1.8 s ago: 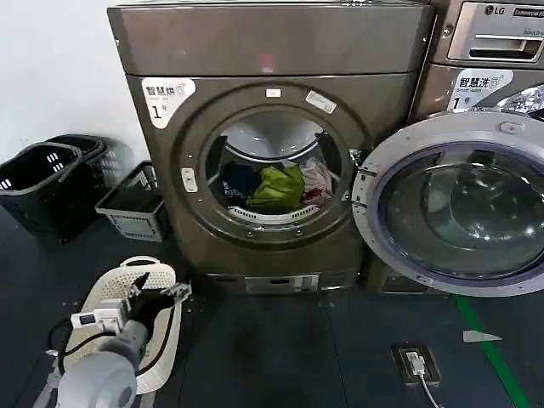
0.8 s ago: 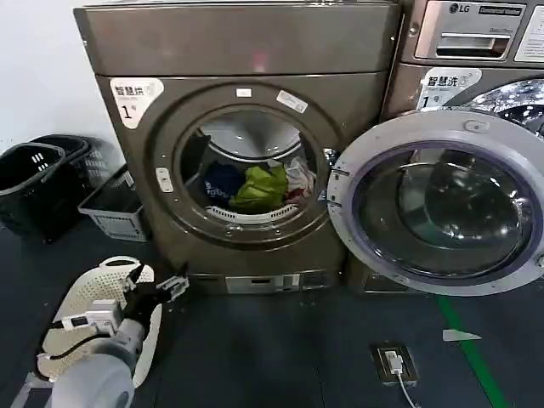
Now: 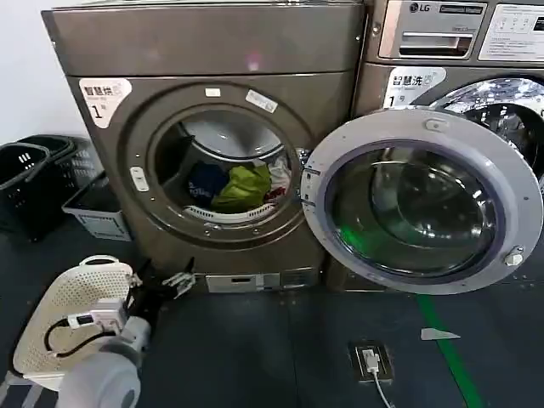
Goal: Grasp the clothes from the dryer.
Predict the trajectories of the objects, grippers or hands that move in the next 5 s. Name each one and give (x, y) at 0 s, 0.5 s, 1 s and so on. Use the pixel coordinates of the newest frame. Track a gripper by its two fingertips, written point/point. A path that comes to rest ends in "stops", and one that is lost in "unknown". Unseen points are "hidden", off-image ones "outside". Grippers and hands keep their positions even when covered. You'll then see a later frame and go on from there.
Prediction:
green garment: (242, 189) (236, 188) (230, 188) (225, 190) (226, 194) (226, 201) (225, 209) (223, 217) (223, 226) stops
white garment: (279, 177) (271, 176) (264, 176) (258, 177) (261, 181) (260, 188) (258, 196) (255, 205) (254, 215) stops
left gripper: (150, 258)/(193, 258) (154, 254)/(196, 254) (158, 250)/(200, 251) (160, 246)/(202, 247) (159, 245)/(202, 246) (161, 243)/(204, 244) (161, 242)/(203, 244) (160, 242)/(203, 244) (160, 242)/(203, 244) (165, 236)/(207, 238) (172, 227)/(214, 229)

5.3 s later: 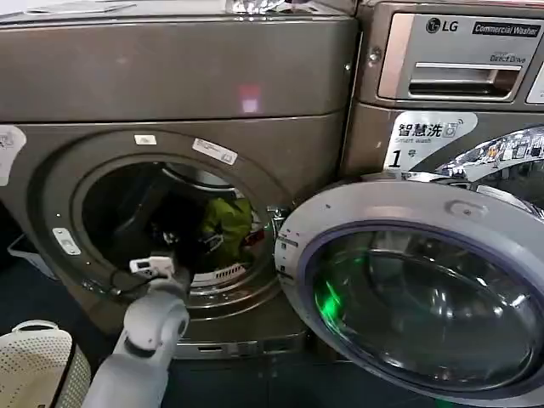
left gripper: (177, 221)/(218, 224) (188, 205)/(227, 204) (198, 190)/(234, 189) (204, 183)/(238, 187) (209, 184)/(242, 195) (223, 192)/(250, 215) (234, 205)/(240, 238) (231, 213)/(224, 250) (225, 219)/(209, 256) (221, 226)/(205, 258) (219, 234)/(207, 257)

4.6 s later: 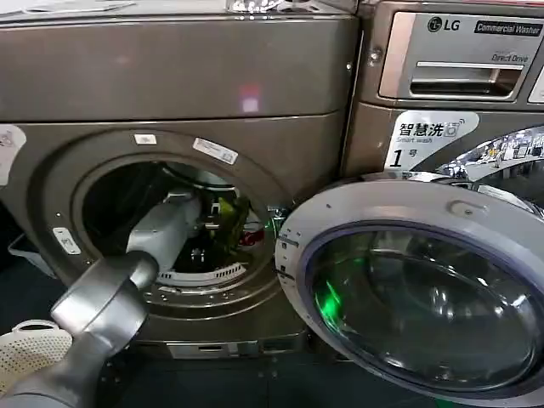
white garment: (254, 218) (254, 220) (252, 222) (251, 224) (250, 226) (250, 227) (246, 222) (241, 216) (237, 213) (234, 213) (231, 212)
left gripper: (220, 227)/(205, 258) (219, 235)/(208, 257) (216, 243)/(210, 254) (217, 244)/(213, 251) (221, 237)/(220, 243) (226, 226)/(227, 232) (224, 212)/(227, 216) (220, 198)/(225, 200) (217, 192)/(222, 193) (214, 188)/(219, 189) (212, 184)/(217, 185)

